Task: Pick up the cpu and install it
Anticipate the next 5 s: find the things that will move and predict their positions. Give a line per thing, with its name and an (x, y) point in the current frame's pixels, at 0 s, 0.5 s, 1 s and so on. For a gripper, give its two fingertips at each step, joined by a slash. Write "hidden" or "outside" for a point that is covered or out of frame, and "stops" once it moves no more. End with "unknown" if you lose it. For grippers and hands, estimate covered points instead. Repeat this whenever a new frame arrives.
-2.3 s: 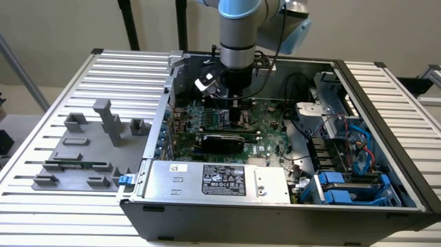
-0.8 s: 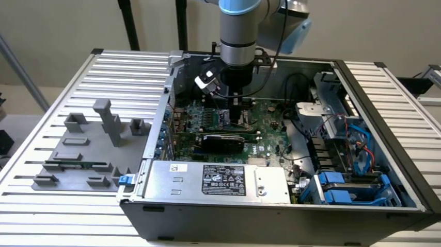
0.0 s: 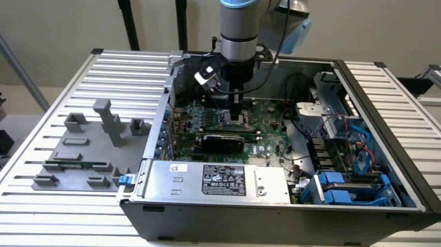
gripper: (235, 119)/(234, 111) (235, 117)/(234, 113) (235, 115)/(235, 115) (235, 115)/(235, 115) (235, 115)/(235, 115) (237, 113)/(237, 113) (245, 107)/(245, 107) (255, 103)/(255, 103) (264, 103)/(264, 103) (273, 103)/(273, 103) (279, 105)/(279, 105)

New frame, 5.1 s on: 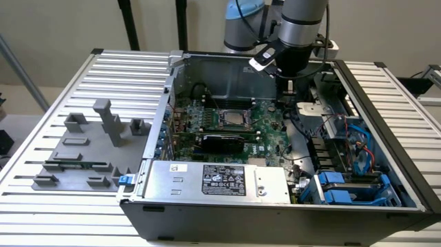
metal CPU socket cover: (252, 116) (252, 116) (252, 116) (252, 115) (250, 114) (249, 114) (246, 113) (243, 114) (236, 118) stops
gripper: (279, 106)/(279, 106) (278, 108)/(278, 108) (275, 109)/(275, 109) (270, 109)/(270, 109) (266, 109)/(266, 109) (261, 109)/(261, 109) (254, 108)/(254, 108) (246, 108)/(246, 108) (238, 107)/(238, 107) (230, 109)/(230, 109) (221, 111)/(221, 111)

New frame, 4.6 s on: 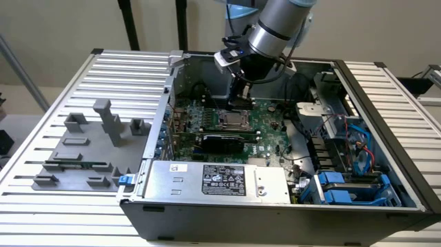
gripper: (228, 109)/(228, 109) (220, 111)/(220, 111) (219, 113)/(219, 113) (219, 114)/(219, 114) stops

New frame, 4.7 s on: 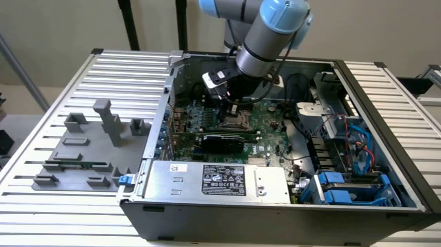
gripper: (221, 118)/(221, 118) (221, 117)/(221, 117) (217, 117)/(217, 116) (211, 116)/(211, 116) (205, 114)/(205, 114) (203, 114)/(203, 114) (202, 113)/(202, 113) (202, 109)/(202, 109) (202, 107)/(202, 107) stops

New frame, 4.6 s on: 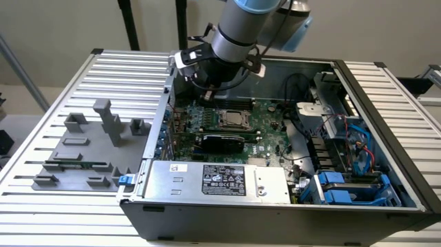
gripper: (203, 105)/(203, 105) (204, 104)/(204, 103) (204, 102)/(204, 102) (202, 100)/(202, 99) (202, 98)/(202, 98) (202, 97)/(202, 97) (202, 95)/(202, 95) (203, 93)/(203, 93) stops

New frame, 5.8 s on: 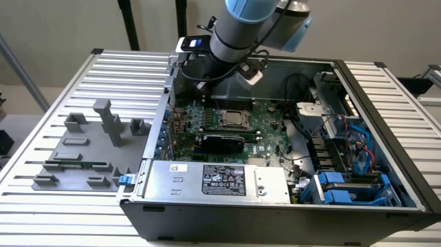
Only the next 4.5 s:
thin metal socket lever: (217, 103) (219, 102) (222, 102) (225, 103) stops
gripper: (208, 92)/(208, 92) (211, 92)/(211, 91) (215, 91)/(215, 91) (220, 92)/(220, 92) (222, 94)/(222, 94) (222, 97)/(222, 96) (222, 99)/(222, 99) (223, 100)/(223, 100) stops

